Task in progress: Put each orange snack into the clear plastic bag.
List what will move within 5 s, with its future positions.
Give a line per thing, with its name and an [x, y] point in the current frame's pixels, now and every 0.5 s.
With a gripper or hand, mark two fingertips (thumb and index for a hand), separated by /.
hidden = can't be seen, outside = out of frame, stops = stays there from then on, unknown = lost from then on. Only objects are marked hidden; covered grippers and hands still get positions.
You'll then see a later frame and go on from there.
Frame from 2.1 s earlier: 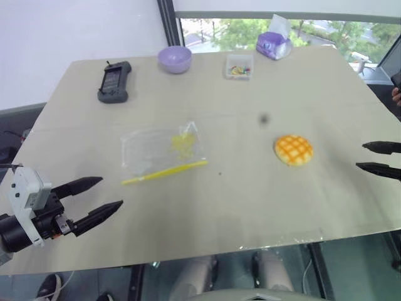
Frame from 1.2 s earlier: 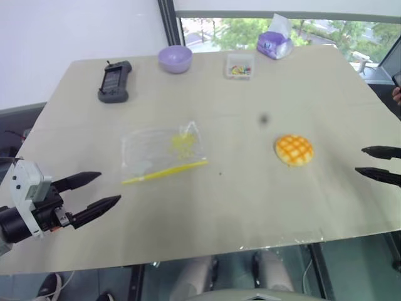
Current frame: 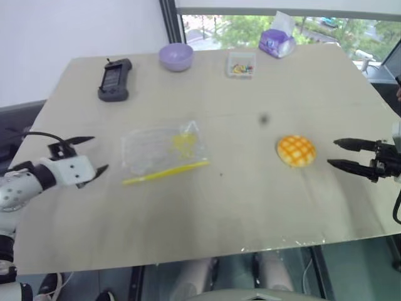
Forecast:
clear plastic bag with yellow zipper: [164, 152] [175, 149] [190, 144] [214, 150] [219, 154] [218, 153] [213, 157] [208, 164] [205, 160] [206, 155] [206, 152]
round orange waffle-pattern snack: [296, 151] [298, 152] [301, 153] [286, 147] [288, 148] [288, 148] [286, 148] [288, 148] stops
left gripper: [95, 137]/[109, 165] [133, 142]/[138, 159] [159, 145]/[159, 150] [184, 146]/[179, 151] [189, 148]/[185, 153] [189, 153]/[185, 157] [184, 157]/[186, 173] [189, 168]/[195, 189] [196, 172]/[203, 192] [194, 169]/[203, 189] [192, 173]/[197, 183]
right gripper: [333, 142]/[326, 161] [331, 142]/[324, 161] [329, 141]/[321, 160] [289, 141]/[283, 163] [255, 156]/[255, 177] [252, 156]/[253, 166] [250, 159]/[252, 164] [247, 158]/[249, 163] [244, 154]/[246, 158] [244, 150]/[245, 155] [243, 150]/[245, 155]
human hand: [400, 90]/[397, 95] outside outside [395, 71]/[383, 87] [398, 73]/[386, 90] [397, 74]/[385, 90] [394, 72]/[382, 88] [396, 73]/[385, 90] stops

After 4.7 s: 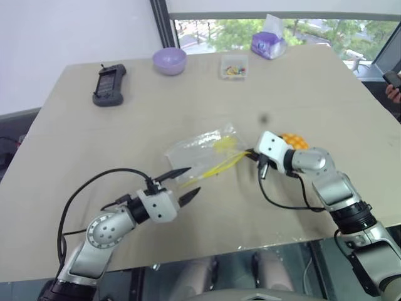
clear plastic bag with yellow zipper: [207, 154] [206, 151] [208, 144] [209, 140] [202, 142] [202, 140] [209, 137] [205, 134] stops
round orange waffle-pattern snack: [290, 149] [290, 149] [291, 149] [291, 149] [289, 148] [286, 147] [286, 148] [288, 149] [291, 144] [271, 143] [246, 144]
left gripper: [192, 167]/[201, 187] [192, 177]/[194, 181] [194, 166]/[195, 168] [196, 159]/[198, 161] [203, 160]/[205, 163] [204, 159]/[206, 161] [200, 152]/[202, 155] [195, 150]/[197, 152] [194, 148]/[196, 151] stops
right gripper: [244, 150]/[245, 155] [243, 150]/[244, 155] [234, 148]/[234, 152] [230, 148]/[229, 151] [219, 145]/[219, 149] [218, 128]/[218, 149] [229, 127]/[227, 156] [278, 136]/[263, 155] [293, 140]/[280, 149] [273, 141]/[265, 150] [247, 142]/[243, 152]

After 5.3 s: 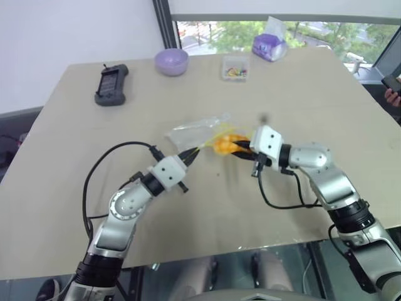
clear plastic bag with yellow zipper: [207, 134] [201, 135] [197, 135] [206, 137] [214, 139] [215, 140] [215, 141] [223, 126] [215, 110] [199, 151] [201, 150]
round orange waffle-pattern snack: [231, 144] [225, 141] [212, 137] [211, 141] [219, 146] [219, 146] [219, 147] [221, 132] [210, 118] [192, 148] [196, 147]
left gripper: [198, 147]/[200, 150] [203, 150]/[205, 153] [208, 153]/[210, 156] [209, 150]/[211, 153] [207, 147]/[209, 150] [205, 147]/[207, 150] [204, 148]/[206, 151] [193, 122]/[195, 125] [183, 97]/[185, 103] [181, 176]/[188, 187] [187, 157]/[200, 174]
right gripper: [232, 142]/[231, 153] [224, 139]/[223, 149] [211, 135]/[210, 145] [215, 129]/[213, 150] [252, 129]/[246, 154] [265, 132]/[260, 151] [257, 137]/[255, 147] [258, 113]/[257, 118] [265, 91]/[263, 98] [272, 152]/[268, 168] [236, 132]/[230, 159]
human hand: [399, 79]/[386, 95] [397, 78]/[385, 95] [393, 76]/[382, 93] [392, 76]/[380, 92] [396, 81]/[385, 93] [398, 86]/[388, 92] [399, 87]/[391, 91] [400, 89]/[393, 91] [395, 85]/[386, 88] [390, 80]/[378, 84] [399, 88]/[389, 88]

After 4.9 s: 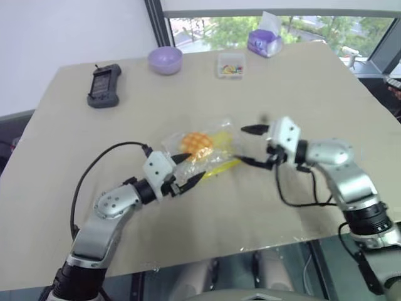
clear plastic bag with yellow zipper: [200, 150] [204, 150] [209, 145] [210, 144] [213, 145] [215, 143] [212, 139] [209, 136] stops
round orange waffle-pattern snack: [196, 147] [197, 147] [202, 144] [202, 144] [203, 144] [204, 144] [201, 143] [199, 141] stops
left gripper: [192, 154]/[206, 171] [168, 168]/[177, 187] [187, 168]/[191, 177] [193, 176]/[194, 178] [197, 159]/[202, 181] [208, 142]/[210, 165] [205, 144]/[206, 157] [201, 145]/[202, 150] [200, 145]/[202, 151] [199, 143]/[202, 156] [202, 144]/[206, 160]
right gripper: [240, 129]/[234, 156] [221, 142]/[215, 168] [222, 140]/[217, 166] [224, 144]/[219, 170] [224, 144]/[218, 170] [226, 141]/[220, 166] [229, 133]/[223, 158] [232, 126]/[227, 150] [231, 128]/[229, 146] [225, 132]/[226, 142] [222, 135]/[224, 140]
human hand: [399, 88]/[389, 88] outside [400, 92]/[392, 91] [399, 81]/[393, 92] [398, 84]/[393, 94] [400, 86]/[396, 93] [399, 83]/[394, 92] [399, 79]/[391, 91] stops

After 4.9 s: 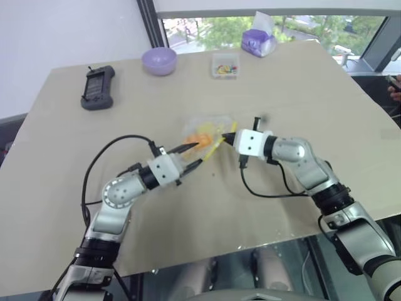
clear plastic bag with yellow zipper: [209, 136] [207, 138] [209, 137] [211, 136] [211, 138] [211, 138] [211, 137] [211, 137] [211, 137] [216, 138] [217, 136]
left gripper: [199, 143]/[203, 160] [211, 147]/[217, 161] [214, 156]/[215, 159] [201, 143]/[203, 145] [204, 144]/[205, 147] [205, 145]/[206, 147] [205, 145]/[207, 148] [205, 145]/[206, 148] [204, 149]/[206, 151] [199, 147]/[200, 149] [198, 145]/[204, 154]
right gripper: [222, 135]/[224, 140] [221, 135]/[223, 140] [221, 135]/[223, 140] [218, 133]/[216, 148] [207, 141]/[207, 156] [208, 143]/[208, 157] [212, 140]/[212, 154] [212, 143]/[212, 149] [212, 144]/[212, 149] [221, 142]/[221, 147] [220, 141]/[220, 146]

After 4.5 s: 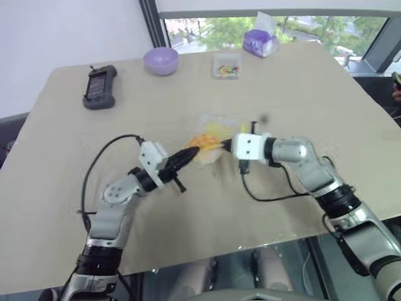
clear plastic bag with yellow zipper: [216, 138] [217, 136] [218, 134] [217, 132] [217, 133] [217, 133] [218, 133] [221, 130] [215, 130] [209, 129] [207, 129]
round orange waffle-pattern snack: [205, 147] [206, 143] [206, 139] [205, 137] [205, 138] [206, 137] [206, 138] [207, 140] [201, 138] [194, 136] [191, 135]
left gripper: [199, 147]/[200, 149] [198, 145]/[204, 154] [197, 143]/[208, 159] [200, 140]/[211, 153] [205, 143]/[210, 147] [206, 142]/[209, 145] [202, 139]/[211, 151] [199, 139]/[207, 154] [193, 140]/[202, 154] [187, 141]/[196, 153] [189, 145]/[194, 157]
right gripper: [221, 142]/[221, 147] [220, 141]/[220, 146] [219, 139]/[220, 144] [217, 140]/[217, 145] [216, 140]/[217, 145] [216, 140]/[217, 145] [217, 140]/[217, 145] [216, 147]/[217, 151] [209, 147]/[210, 151] [203, 147]/[203, 152] [192, 142]/[195, 157]

